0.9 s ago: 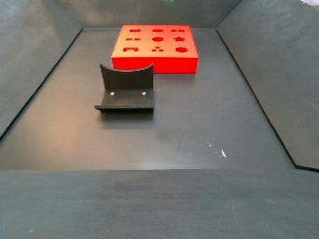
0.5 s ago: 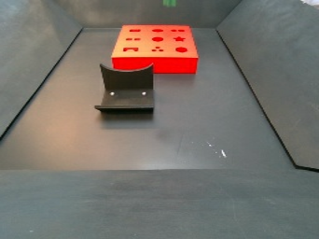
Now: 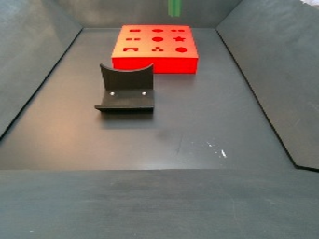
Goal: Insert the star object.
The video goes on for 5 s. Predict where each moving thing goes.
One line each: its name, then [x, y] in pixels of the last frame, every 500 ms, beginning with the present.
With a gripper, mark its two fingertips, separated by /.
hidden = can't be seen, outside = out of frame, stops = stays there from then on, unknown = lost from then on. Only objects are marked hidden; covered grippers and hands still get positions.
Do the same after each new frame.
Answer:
green star-shaped peg: [174, 8] [173, 12] [178, 14] [181, 15] [181, 17] [177, 19] [177, 19] [179, 19] [182, 20] [184, 21] [184, 23]
robot gripper: outside outside outside outside outside outside outside outside outside [177, 2]/[192, 2] [176, 10]/[191, 11]

